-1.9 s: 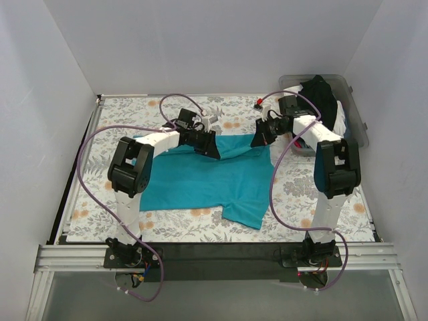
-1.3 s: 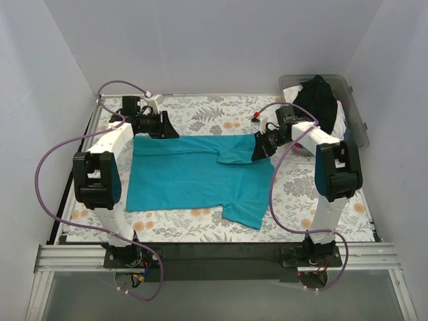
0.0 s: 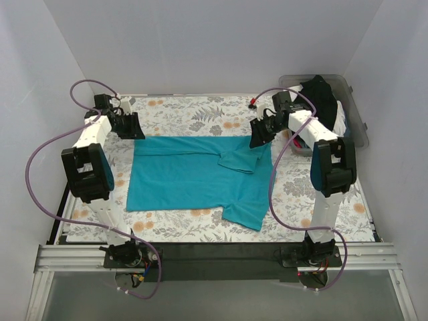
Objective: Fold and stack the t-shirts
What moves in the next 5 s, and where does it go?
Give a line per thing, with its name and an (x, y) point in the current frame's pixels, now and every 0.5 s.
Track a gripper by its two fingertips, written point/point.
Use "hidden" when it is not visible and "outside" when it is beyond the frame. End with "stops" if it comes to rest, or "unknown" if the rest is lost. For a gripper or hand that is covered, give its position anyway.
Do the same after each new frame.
teal t-shirt: (203, 177) (203, 177) (203, 177) (203, 177) (203, 177) (204, 178) (204, 178) (204, 178) (204, 174) (203, 169) (203, 165)
robot's left gripper: (140, 138)/(145, 138) (135, 148)/(141, 148) (133, 150)/(138, 149) (136, 151)/(140, 150) (136, 149)/(139, 148) (138, 155)/(139, 155) (132, 155)/(133, 155) (130, 150)/(137, 149) (138, 149)/(143, 147) (136, 140)/(145, 137) (133, 144)/(143, 146)
robot's right gripper: (250, 147)/(254, 145) (250, 152)/(254, 150) (250, 152)/(254, 150) (251, 152)/(255, 150) (251, 152)/(255, 150) (253, 152)/(256, 150) (257, 153)/(261, 152) (253, 152)/(258, 150) (248, 147)/(253, 145) (243, 136)/(253, 131) (252, 158)/(259, 146)

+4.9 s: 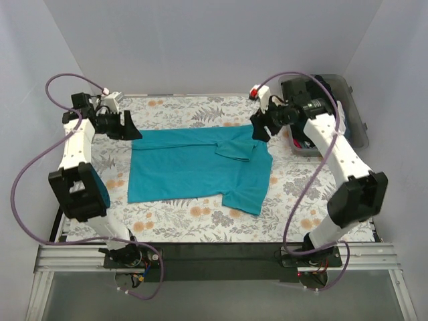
teal t-shirt: (203, 165) (203, 165) (203, 165) (203, 165) (203, 165) (202, 167) (200, 163) (199, 159) (198, 157) stops
robot's left gripper: (132, 135)/(142, 136) (138, 184)/(148, 187) (136, 191)/(144, 195) (132, 190)/(138, 195) (133, 199)/(136, 203) (133, 202)/(134, 204) (129, 189)/(130, 190) (128, 164)/(129, 165) (129, 159)/(130, 159) (129, 156)/(131, 157) (131, 156)/(132, 157)
robot's right gripper: (252, 138)/(261, 126) (262, 205)/(266, 195) (256, 207)/(259, 200) (256, 205)/(256, 205) (256, 205)/(256, 205) (257, 205)/(257, 205) (256, 186)/(256, 186) (253, 154)/(253, 154) (250, 148)/(250, 148) (248, 144)/(248, 144) (248, 145)/(248, 145)

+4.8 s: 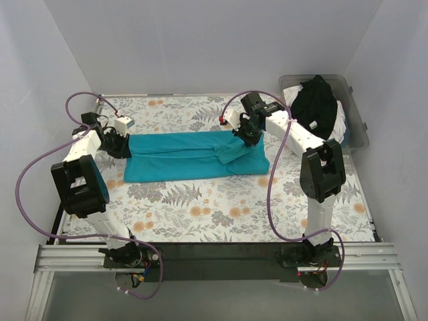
robot's left gripper: (131, 155)/(132, 156) (130, 155)/(133, 156) (121, 165)/(129, 165) (123, 174)/(131, 172) (126, 177)/(133, 175) (125, 177)/(126, 177) (122, 178)/(123, 178) stops
robot's right gripper: (248, 145)/(248, 145) (246, 148)/(249, 142) (262, 158)/(269, 152) (260, 170)/(266, 166) (260, 172)/(264, 170) (267, 171)/(267, 171) (260, 175)/(268, 170) (257, 174)/(261, 171) (257, 174)/(260, 171) (259, 174)/(259, 174) (260, 177)/(264, 174)

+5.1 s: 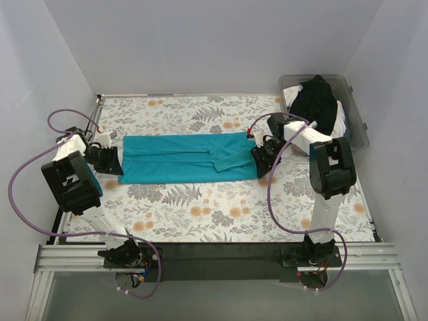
robot's left gripper: (118, 173)/(123, 173) (185, 153)/(188, 157) (221, 172)/(224, 176) (221, 167)/(224, 172) (220, 172)/(222, 175) (219, 171)/(220, 172) (218, 163)/(219, 166) (219, 167)/(221, 171) (219, 174)/(222, 179) (217, 165)/(221, 169) (213, 150)/(218, 154)
robot's right gripper: (259, 177)/(264, 173) (250, 157)/(254, 156) (248, 164)/(253, 163) (247, 163)/(251, 163) (248, 163)/(248, 163) (245, 159)/(245, 159) (241, 152)/(241, 152) (241, 147)/(241, 147) (241, 146)/(241, 146) (239, 146)/(239, 146) (238, 138)/(243, 145)

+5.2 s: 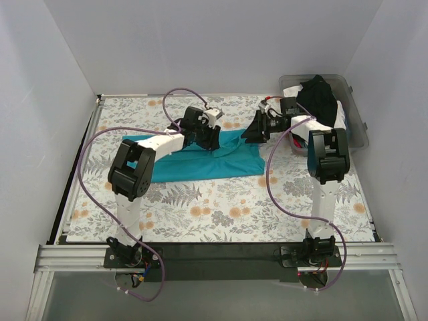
teal t-shirt: (192, 156) (192, 156) (192, 156) (191, 158) (186, 162) (186, 162) (186, 162) (185, 162) (187, 164) (188, 166) (190, 166)
robot's left gripper: (213, 143)/(219, 147) (191, 137)/(197, 138) (148, 149)/(153, 150) (141, 170)/(146, 171) (143, 147)/(149, 148) (150, 147)/(151, 147) (152, 157)/(153, 157) (152, 175)/(153, 175) (177, 189)/(178, 190) (176, 170)/(177, 170) (168, 174)/(169, 174)
robot's right gripper: (241, 137)/(245, 141) (245, 147)/(247, 147) (244, 158)/(247, 157) (244, 143)/(247, 142) (237, 119)/(245, 115) (236, 147)/(236, 147) (237, 155)/(237, 155) (237, 146)/(237, 146) (231, 127)/(231, 127) (223, 136)/(223, 136) (220, 158)/(220, 158)

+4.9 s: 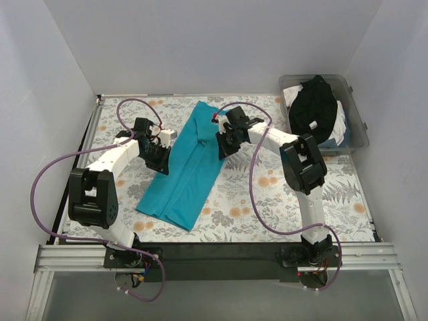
teal t-shirt: (189, 167) (197, 162) (207, 156) (213, 153) (214, 153) (215, 155) stops
robot's left gripper: (168, 173)/(169, 174) (168, 174)/(169, 174) (169, 175)/(170, 176) (174, 178)/(175, 178) (187, 188)/(188, 188) (184, 188)/(185, 189) (178, 158)/(191, 175) (184, 183)/(187, 200) (190, 208)/(188, 218) (190, 207)/(189, 214) (189, 212)/(188, 213)
robot's right gripper: (220, 158)/(220, 158) (221, 160)/(221, 160) (235, 145)/(235, 145) (238, 140)/(238, 140) (229, 184)/(229, 184) (233, 190)/(233, 190) (229, 163)/(236, 147) (246, 204)/(246, 183) (243, 216)/(239, 204) (241, 213)/(238, 206) (240, 212)/(240, 212)

